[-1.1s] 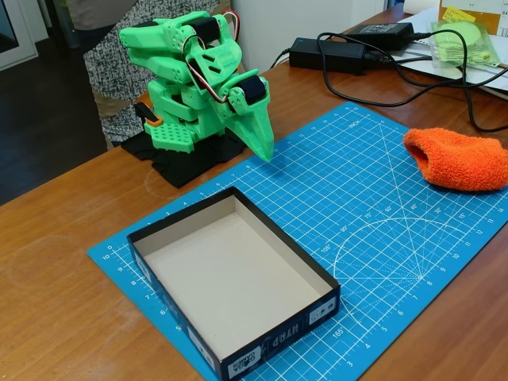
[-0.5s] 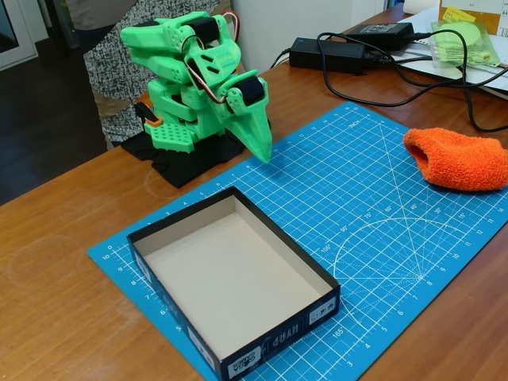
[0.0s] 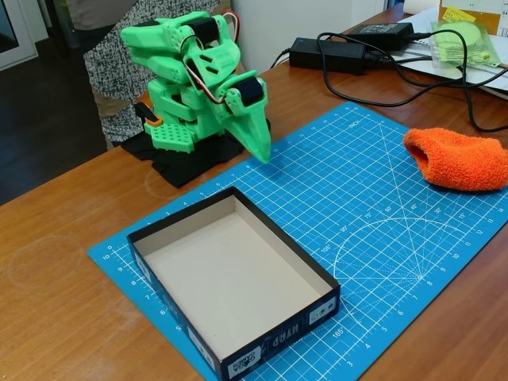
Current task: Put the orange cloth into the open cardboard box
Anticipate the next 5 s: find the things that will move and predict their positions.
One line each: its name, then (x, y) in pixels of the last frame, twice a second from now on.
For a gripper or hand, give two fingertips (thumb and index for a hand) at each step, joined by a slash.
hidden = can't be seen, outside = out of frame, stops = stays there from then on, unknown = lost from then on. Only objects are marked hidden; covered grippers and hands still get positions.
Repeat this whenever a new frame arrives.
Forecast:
orange cloth: (460, 160) (460, 160) (460, 160) (460, 160) (460, 160) (459, 161) (455, 156) (452, 116) (363, 123) (262, 191) (218, 246)
human hand on the left: outside outside (47, 194)/(59, 257) (149, 228)/(162, 278) (163, 249)/(174, 263) (149, 266)/(178, 274) (146, 278)/(157, 298) outside outside outside outside
human hand on the right: outside outside outside (87, 206)/(127, 211) (65, 219)/(104, 237) (81, 242)/(124, 274) (99, 259)/(143, 289) (43, 179)/(81, 180) (2, 159)/(16, 155) (0, 168)/(6, 166) (0, 172)/(7, 172)
gripper: (268, 161)/(268, 161) (330, 80)/(354, 64) (410, 103)/(441, 99) (456, 134)/(479, 143) (445, 130)/(472, 146) (438, 151)/(453, 171) (433, 157)/(434, 159) (451, 124)/(452, 124) (349, 100)/(349, 100) (216, 187)/(215, 188) (217, 219)/(217, 220)

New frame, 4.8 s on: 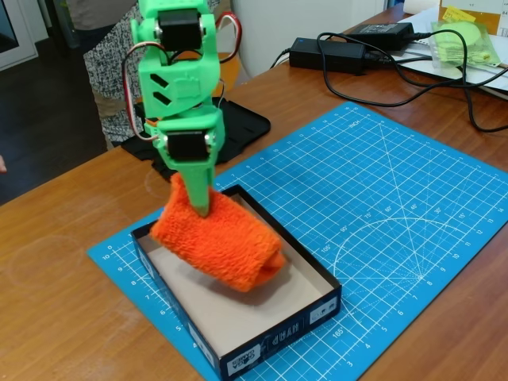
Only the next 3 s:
orange cloth: (219, 237) (217, 260) stops
gripper: (210, 216)/(210, 216) (222, 209)/(217, 226) (245, 76)/(247, 70) (250, 131)/(253, 126) (252, 164)/(252, 164) stops

